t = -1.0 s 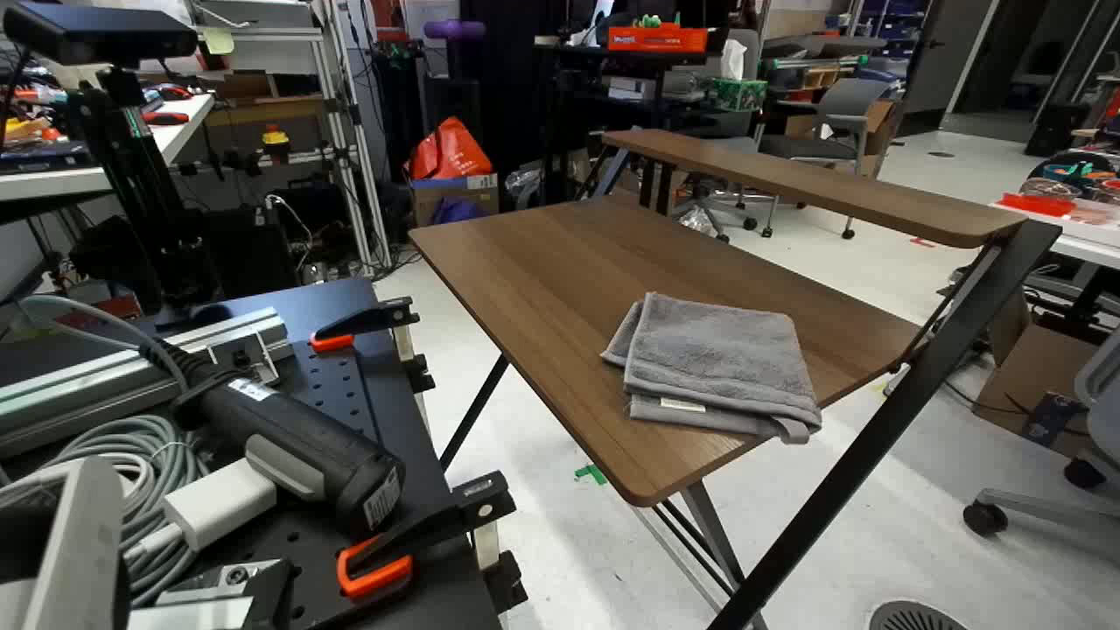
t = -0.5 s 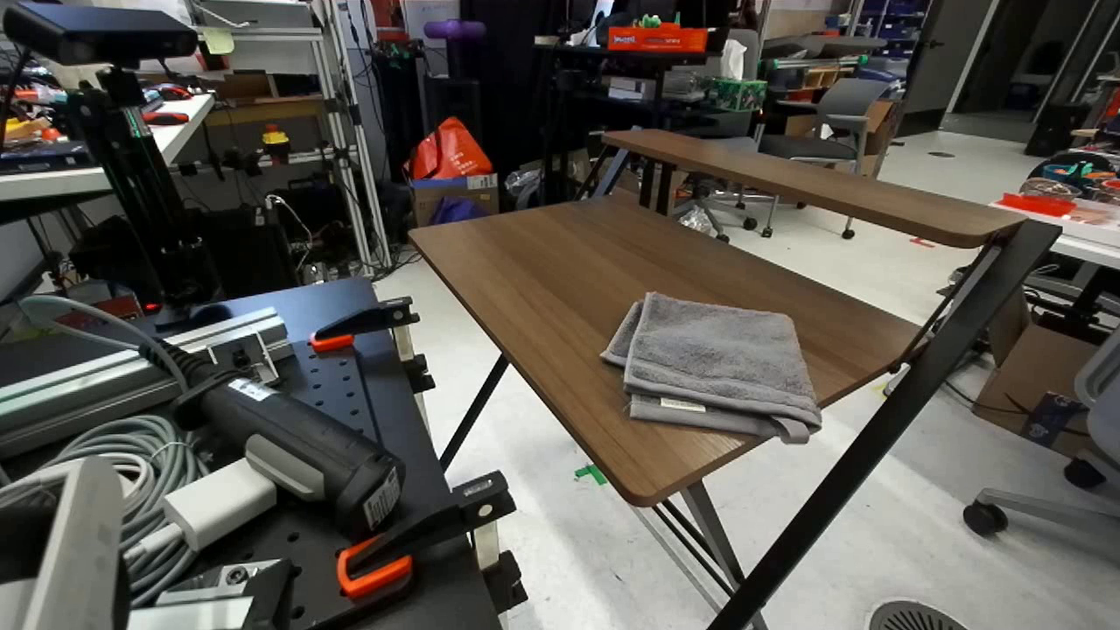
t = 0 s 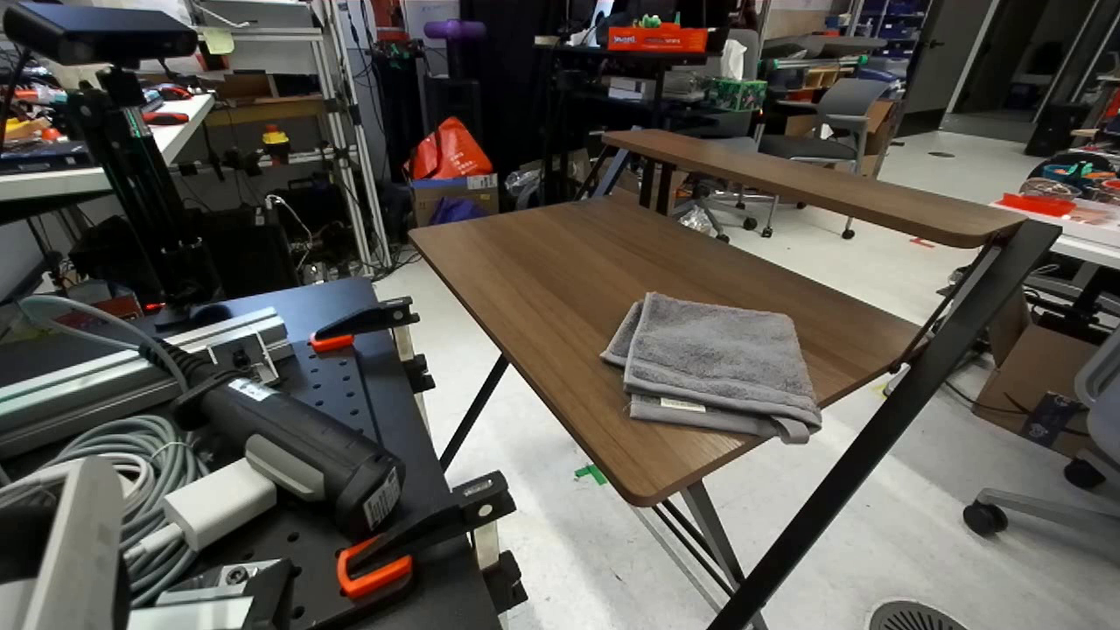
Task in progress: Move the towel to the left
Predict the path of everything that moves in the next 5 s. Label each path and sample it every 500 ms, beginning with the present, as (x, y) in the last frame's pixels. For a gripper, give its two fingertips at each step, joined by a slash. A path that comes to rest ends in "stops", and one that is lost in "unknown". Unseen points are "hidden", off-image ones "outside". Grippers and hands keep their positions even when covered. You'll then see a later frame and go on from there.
folded gray towel: (712, 364) (712, 364) (712, 364) (712, 364) (712, 364) (712, 364) (712, 364) (694, 340) (669, 307) (644, 275) (618, 250)
gripper: outside outside outside (698, 169)/(669, 139) (696, 272)/(675, 232) (702, 331)/(686, 287) (719, 370)/(706, 324) (708, 376)/(694, 335) (680, 330)/(660, 299) (653, 285)/(630, 259) (625, 252)/(600, 230)

